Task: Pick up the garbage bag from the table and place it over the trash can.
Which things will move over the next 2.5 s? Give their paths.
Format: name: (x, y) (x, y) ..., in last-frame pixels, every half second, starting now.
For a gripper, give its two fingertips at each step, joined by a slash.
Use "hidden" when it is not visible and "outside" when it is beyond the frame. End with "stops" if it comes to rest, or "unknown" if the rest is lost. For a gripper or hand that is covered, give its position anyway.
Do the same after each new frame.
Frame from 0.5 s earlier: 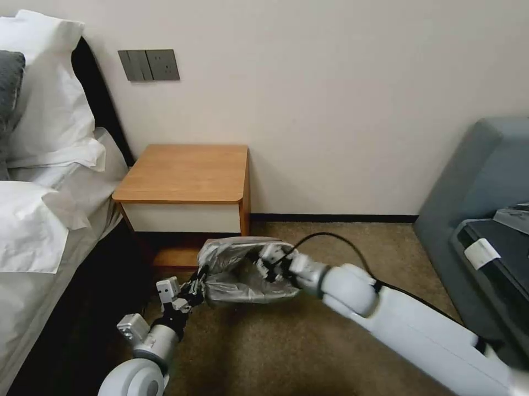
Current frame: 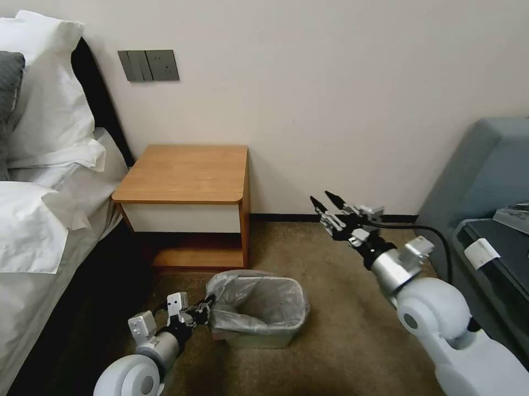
robot's left gripper: (212, 295)/(214, 294) (210, 305)/(218, 302) (202, 302)/(224, 295) (183, 286)/(215, 279) (130, 272)/(167, 267) (135, 274)/(171, 270)
robot's right gripper: (329, 194)/(314, 199) (347, 196)/(314, 207) (342, 199)/(310, 210) (350, 202)/(314, 212) (364, 262)/(326, 264) (368, 262)/(330, 265)

